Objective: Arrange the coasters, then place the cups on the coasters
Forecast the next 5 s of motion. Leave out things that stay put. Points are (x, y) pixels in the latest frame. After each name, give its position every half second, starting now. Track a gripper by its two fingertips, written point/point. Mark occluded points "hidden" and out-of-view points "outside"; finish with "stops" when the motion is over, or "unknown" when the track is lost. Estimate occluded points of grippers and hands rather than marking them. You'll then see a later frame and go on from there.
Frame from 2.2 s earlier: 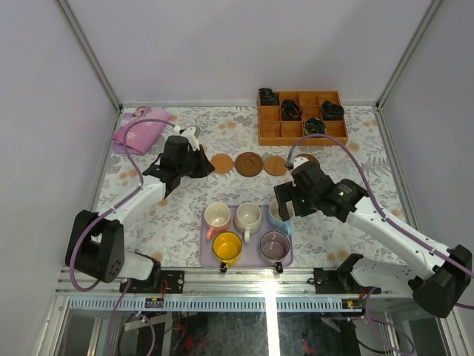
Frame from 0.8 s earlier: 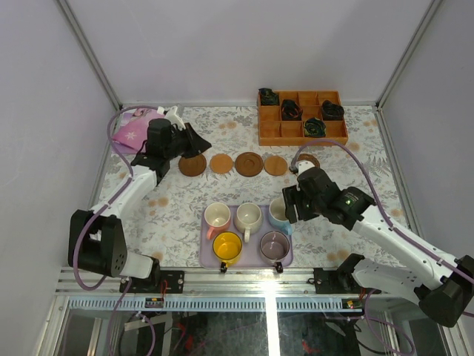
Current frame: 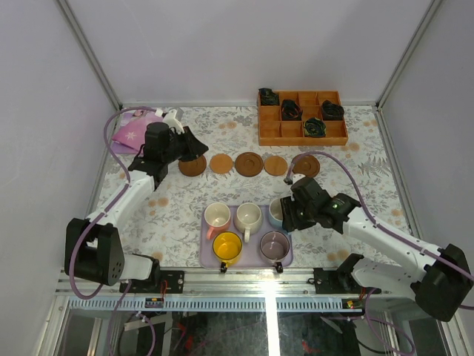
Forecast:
light blue mug: (281, 214) (281, 208) (283, 196) (292, 161) (302, 153) (310, 151) (310, 155) stops
robot's right gripper: (282, 227)/(294, 223) (285, 223)/(287, 222) (287, 206)/(290, 205) (295, 173)/(298, 172) (298, 165)/(301, 165) (311, 160)/(314, 160) (309, 166)/(312, 166) (304, 164)/(317, 164) (300, 164)/(325, 164) (276, 212)/(298, 203) (270, 252)/(290, 238)

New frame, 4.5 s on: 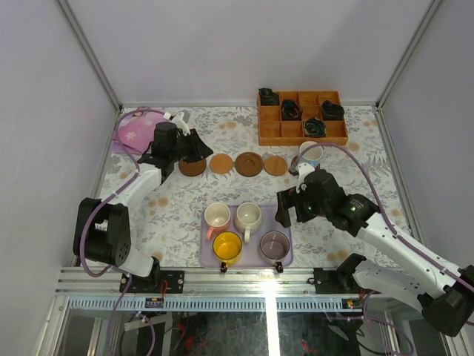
purple mug with black handle: (274, 248) (274, 248) (274, 248) (274, 247) (275, 241) (276, 233) (280, 215) (283, 192) (279, 173) (275, 156) (276, 154)
robot's left gripper: (209, 151)/(212, 150) (207, 155)/(212, 154) (207, 157)/(212, 156) (207, 159)/(212, 158) (207, 159)/(212, 158) (207, 159)/(212, 159) (207, 160)/(212, 160) (207, 161)/(212, 161) (207, 161)/(212, 160) (208, 159)/(213, 158) (209, 157)/(214, 156)
robot's right gripper: (276, 217)/(297, 208) (270, 254)/(290, 241) (268, 267)/(290, 254) (271, 263)/(295, 252) (279, 260)/(286, 257) (282, 256)/(285, 254) (287, 233)/(291, 232) (290, 207)/(294, 206) (292, 179)/(295, 178) (279, 167)/(283, 166) (280, 172)/(283, 171)

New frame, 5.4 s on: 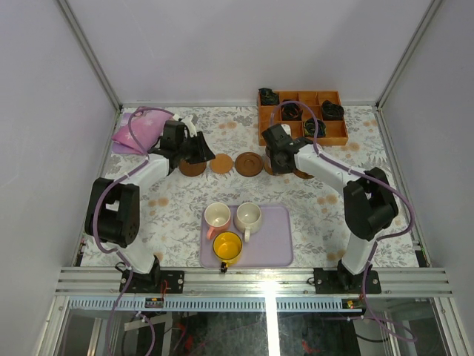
robot's left gripper: (209, 156)/(214, 155) (209, 155)/(214, 155) (209, 156)/(214, 155) (210, 157)/(215, 156) (210, 158)/(215, 157) (210, 158)/(215, 157) (209, 158)/(216, 157) (207, 164)/(215, 164) stops
robot's right gripper: (279, 172)/(282, 171) (280, 172)/(284, 172) (279, 174)/(283, 174) (278, 173)/(281, 173) (277, 173)/(281, 173) (273, 173)/(287, 173) (265, 169)/(290, 167) (254, 195)/(279, 189) (242, 225)/(266, 215) (245, 236)/(269, 226) (255, 234)/(273, 228)

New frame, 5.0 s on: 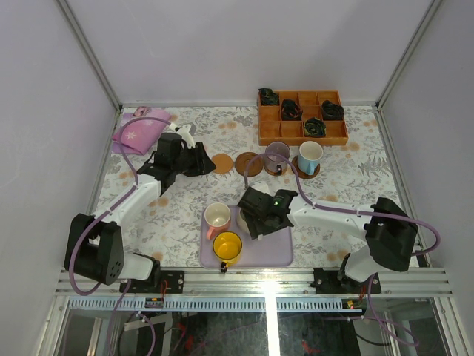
white mug: (250, 219) (251, 217) hidden hidden (248, 158) stops
robot's left gripper: (207, 167)/(216, 166) (206, 167)/(214, 167) (206, 167)/(214, 167) (200, 165)/(209, 164) (198, 169)/(207, 169) (199, 171)/(208, 171) (199, 173)/(208, 172) (199, 173)/(208, 173) (199, 173)/(208, 173) (196, 171)/(209, 170) (198, 181)/(211, 181)
robot's right gripper: (255, 234)/(272, 227) (258, 229)/(260, 228) (256, 214)/(260, 213) (246, 177)/(250, 176) (248, 164)/(252, 163) (248, 168)/(251, 167) (248, 167)/(252, 166) (247, 168)/(252, 168) (246, 178)/(261, 176) (238, 167)/(262, 163) (254, 156)/(281, 152)

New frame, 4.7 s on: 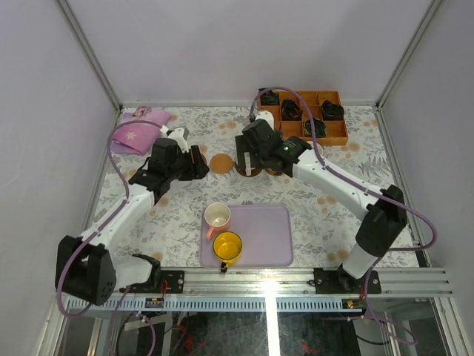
pink mug: (217, 218) (217, 218) (217, 218) (217, 218) (217, 218) (217, 218) (217, 217) (217, 215) (217, 210) (218, 200) (221, 182)
robot's left gripper: (195, 170)/(209, 169) (197, 189)/(211, 188) (199, 209)/(213, 206) (201, 225)/(215, 223) (202, 229)/(215, 228) (205, 232)/(215, 231) (210, 234)/(216, 233) (216, 232)/(218, 232) (212, 223)/(215, 224) (214, 209)/(217, 209) (214, 188)/(217, 189)
robot's right gripper: (243, 162)/(269, 158) (262, 152)/(289, 148) (277, 140)/(305, 140) (273, 142)/(301, 141) (271, 143)/(298, 142) (271, 143)/(298, 143) (270, 145)/(297, 145) (271, 147)/(297, 148) stops

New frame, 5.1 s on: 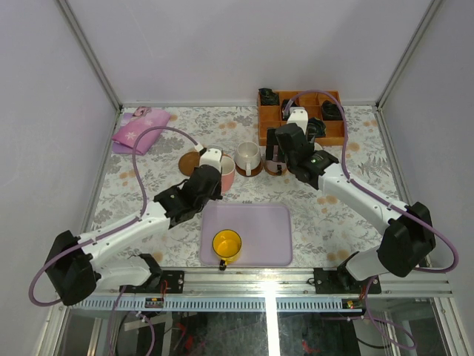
pink mug: (223, 174) (217, 157) (214, 154) (217, 156) stops
robot's left gripper: (217, 182)/(220, 182) (211, 164)/(214, 164) (209, 160)/(212, 160) (212, 163)/(214, 163) (214, 161)/(216, 162) (213, 161)/(216, 161) (207, 158)/(218, 158) (207, 160)/(219, 161) (211, 167)/(223, 168) (214, 168)/(226, 169) (196, 171)/(221, 170)
robot's right gripper: (273, 147)/(299, 147) (273, 150)/(299, 149) (272, 152)/(297, 150) (271, 153)/(296, 150) (270, 153)/(295, 151) (268, 155)/(292, 152) stops

